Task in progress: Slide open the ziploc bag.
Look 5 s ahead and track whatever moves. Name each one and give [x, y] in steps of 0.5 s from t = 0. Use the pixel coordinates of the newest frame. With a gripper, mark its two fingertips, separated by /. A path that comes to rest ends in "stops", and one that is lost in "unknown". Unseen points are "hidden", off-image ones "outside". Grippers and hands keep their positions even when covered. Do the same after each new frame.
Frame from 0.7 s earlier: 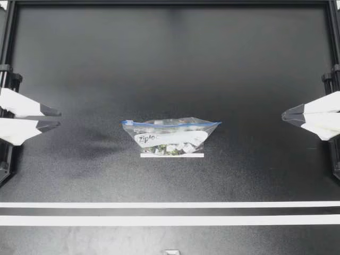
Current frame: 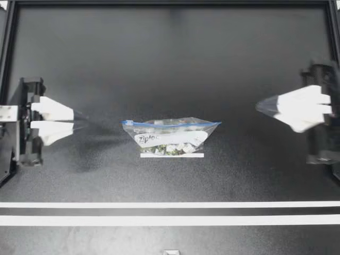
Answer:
robot's left gripper: [79, 112]/[80, 119] [97, 109]/[99, 129] [123, 110]/[125, 131] [125, 116]/[126, 124] [126, 120]/[126, 120] [126, 120]/[126, 120] [126, 120]/[126, 120] [126, 120]/[126, 120] [124, 121]/[124, 121] stops
robot's right gripper: [267, 103]/[267, 103] [194, 94]/[194, 92] [151, 117]/[153, 83] [135, 130]/[136, 97] [134, 136]/[134, 104] [135, 131]/[135, 112] [139, 124]/[139, 118] [160, 123]/[159, 117] [188, 123]/[187, 117] [216, 120]/[215, 114] [224, 120]/[224, 114]

